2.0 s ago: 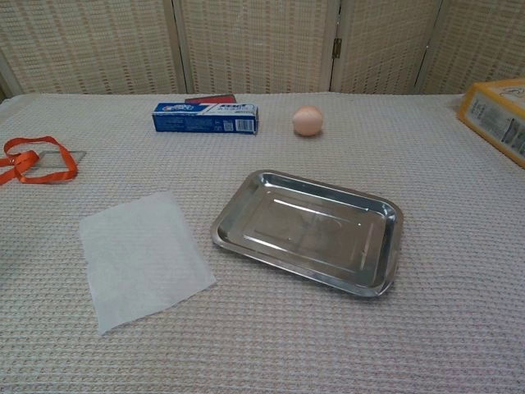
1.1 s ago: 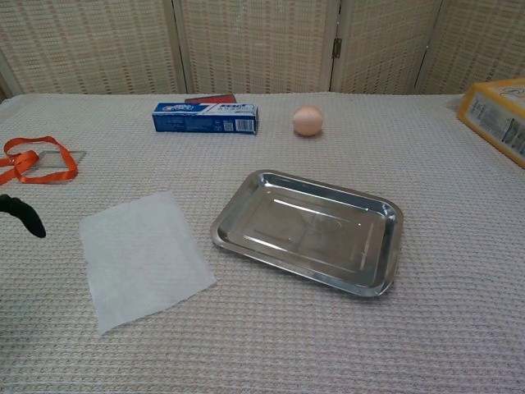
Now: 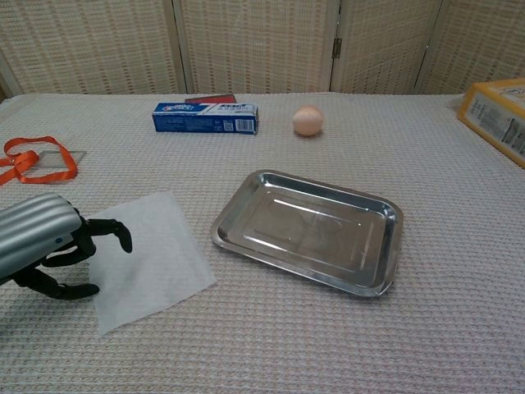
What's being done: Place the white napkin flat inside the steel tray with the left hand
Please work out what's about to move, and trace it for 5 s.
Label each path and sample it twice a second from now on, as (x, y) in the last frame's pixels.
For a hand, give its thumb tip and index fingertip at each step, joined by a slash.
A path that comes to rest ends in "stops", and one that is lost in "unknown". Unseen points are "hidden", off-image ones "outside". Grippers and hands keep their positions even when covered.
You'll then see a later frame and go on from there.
white paper napkin: (141, 258) (141, 258) (141, 258) (141, 258) (143, 256) (148, 251) (152, 239) (169, 203) (229, 193) (284, 218) (320, 250)
left robot hand: (98, 289)/(129, 251) (88, 286)/(119, 248) (81, 294)/(112, 262) (101, 289)/(125, 257) (107, 284)/(114, 268) (111, 277)/(115, 266) (115, 259)/(119, 249) (132, 207)/(138, 196) (194, 192)/(198, 183) (254, 215)/(257, 207) (290, 255)/(294, 248)

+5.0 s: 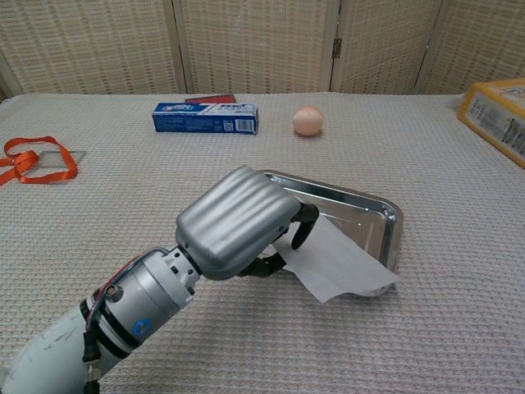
white paper napkin: (320, 250) (322, 251) (317, 247) (313, 227) (330, 214) (323, 221) (317, 230) (314, 234) (314, 234) (314, 234) (311, 236)
left robot hand: (290, 255)/(294, 248) (294, 268)/(298, 261) (291, 267)/(294, 259) (290, 253)/(300, 236) (300, 243)/(343, 191) (299, 245)/(349, 183) (272, 243)/(333, 170) (242, 225)/(296, 182) (227, 219)/(269, 202) (230, 229)/(265, 217) (229, 237)/(262, 227)

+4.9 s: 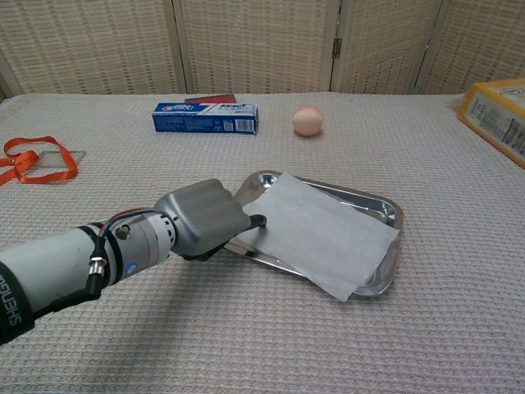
left robot hand: (231, 235)/(264, 224) (225, 245)/(256, 237) (238, 240)/(279, 223) (247, 264)/(293, 244) (252, 277)/(299, 258) (261, 277)/(305, 261) (274, 272)/(319, 254) (275, 258)/(323, 236) (193, 208)/(253, 180) (113, 167)/(185, 133) outside

